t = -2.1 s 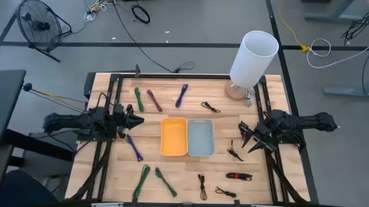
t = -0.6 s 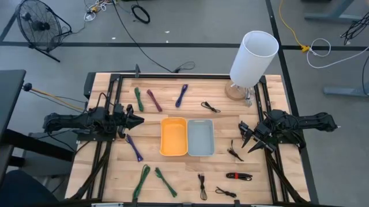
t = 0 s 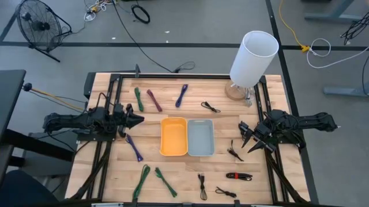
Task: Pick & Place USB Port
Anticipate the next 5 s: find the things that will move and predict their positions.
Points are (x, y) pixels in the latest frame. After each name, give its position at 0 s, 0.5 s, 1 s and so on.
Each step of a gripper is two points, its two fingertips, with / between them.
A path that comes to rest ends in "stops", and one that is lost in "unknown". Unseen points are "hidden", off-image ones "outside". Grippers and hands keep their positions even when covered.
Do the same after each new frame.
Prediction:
robot's left gripper: (145, 119)/(144, 120) (144, 112)/(144, 114) (144, 110)/(144, 112) (144, 110)/(144, 111) (142, 105)/(143, 106) (143, 106)/(143, 107) (143, 109)/(143, 110) (142, 107)/(141, 108) stops
robot's right gripper: (247, 152)/(241, 148) (237, 129)/(235, 123) (250, 101)/(249, 97) (258, 86)/(257, 85) (223, 87)/(226, 83) (203, 93)/(207, 90) (210, 102)/(214, 98) (207, 107)/(212, 102) stops

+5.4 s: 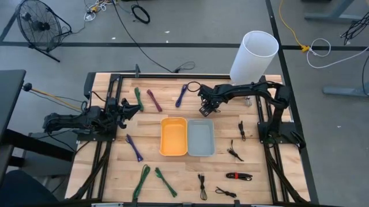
black USB cable: (210, 107) (210, 108) (212, 99) (202, 84) (197, 102) (197, 108) (196, 107) (196, 107) (195, 106) (190, 108) (185, 110)
robot's left gripper: (141, 106)/(141, 108) (141, 107)/(141, 108) (141, 107)/(141, 108) (139, 109)/(139, 110) (158, 105)/(157, 107) (186, 105)/(186, 107) (192, 107)/(192, 110) (193, 107)/(191, 114) (192, 99)/(192, 106) (192, 101)/(192, 101) (183, 104)/(183, 104)
robot's right gripper: (208, 110)/(213, 105) (210, 109)/(210, 108) (210, 98)/(210, 98) (200, 86)/(200, 86) (194, 102)/(194, 102) (194, 109)/(194, 109) (195, 111)/(195, 111) (196, 107)/(196, 107) (191, 109)/(191, 109) (191, 110)/(191, 108) (202, 100)/(203, 96)

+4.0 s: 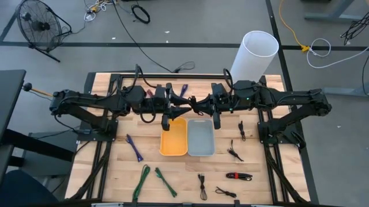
black USB cable: (195, 106) (190, 108) (185, 110) (173, 126) (173, 139) (174, 142) stops
robot's left gripper: (192, 99)/(192, 106) (192, 101)/(192, 101) (183, 104)/(183, 104) (172, 124)/(173, 124) (172, 132)/(172, 132) (175, 133)/(177, 133) (177, 132)/(181, 134) (179, 115)/(180, 119) (168, 109)/(169, 114) stops
robot's right gripper: (191, 109)/(191, 109) (191, 110)/(191, 108) (202, 100)/(203, 96) (209, 90)/(211, 86) (210, 92)/(211, 87) (210, 93)/(212, 88) (211, 93)/(212, 89) (211, 97)/(212, 93) (211, 111)/(213, 109) (232, 127)/(235, 126) (240, 136)/(247, 134)

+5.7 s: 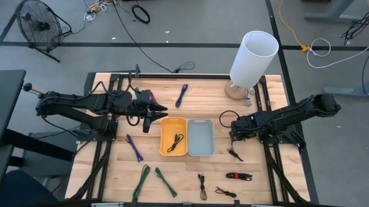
black USB cable: (242, 131) (242, 131) (229, 117) (213, 98) (198, 94) (187, 98) (186, 98) (186, 97) (185, 98) (178, 105) (170, 112)
robot's left gripper: (168, 109)/(168, 114) (168, 109)/(168, 114) (168, 109)/(168, 113) (169, 106)/(170, 111) (170, 102)/(170, 106) (174, 99)/(174, 104) (181, 96)/(181, 101) (185, 99)/(185, 103) (187, 99)/(187, 100) (181, 95)/(181, 95) (170, 111)/(170, 111)
robot's right gripper: (238, 138)/(245, 137) (243, 138)/(244, 138) (230, 129)/(230, 129) (212, 102)/(212, 102) (192, 105)/(192, 105) (184, 107)/(184, 107) (184, 108)/(184, 108) (184, 106)/(184, 106) (183, 108)/(183, 108) (186, 105)/(186, 103) (196, 93)/(198, 88)

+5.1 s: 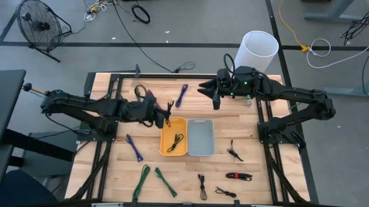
black USB cable: (169, 114) (170, 128) (172, 142) stops
robot's left gripper: (170, 114)/(171, 114) (174, 131)/(175, 131) (174, 139)/(176, 139) (173, 134)/(178, 136) (182, 128)/(184, 134) (172, 123)/(172, 130) (169, 127)/(168, 134) (169, 127)/(169, 134) (171, 123)/(171, 130) stops
robot's right gripper: (198, 90)/(199, 86) (202, 90)/(203, 85) (203, 93)/(203, 89) (203, 93)/(204, 89) (205, 112)/(204, 108) (214, 141)/(216, 138) (226, 159)/(230, 156) (233, 156)/(238, 150) (239, 159)/(243, 154) (235, 160)/(239, 155) (231, 159)/(235, 153)

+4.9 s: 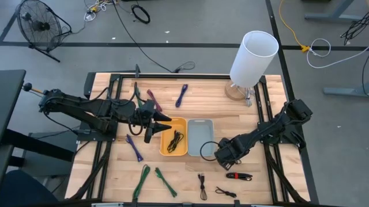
black USB cable: (234, 153) hidden hidden (216, 121) (200, 118) (191, 116) (184, 114) (179, 113) (178, 111) (173, 108) (165, 114)
robot's left gripper: (172, 120)/(172, 127) (172, 120)/(172, 127) (172, 120)/(172, 127) (172, 120)/(172, 127) (174, 116)/(173, 123) (174, 113)/(173, 120) (174, 112)/(173, 119) (180, 110)/(180, 117) (180, 111)/(180, 112) (172, 104)/(172, 105) (166, 120)/(166, 120)
robot's right gripper: (231, 159)/(235, 154) (236, 159)/(239, 155) (240, 156)/(240, 156) (218, 134)/(218, 133) (195, 127)/(195, 126) (180, 122)/(180, 122) (176, 119)/(176, 119) (174, 121)/(174, 121) (174, 122)/(174, 121) (177, 126)/(177, 121) (185, 115)/(185, 111)

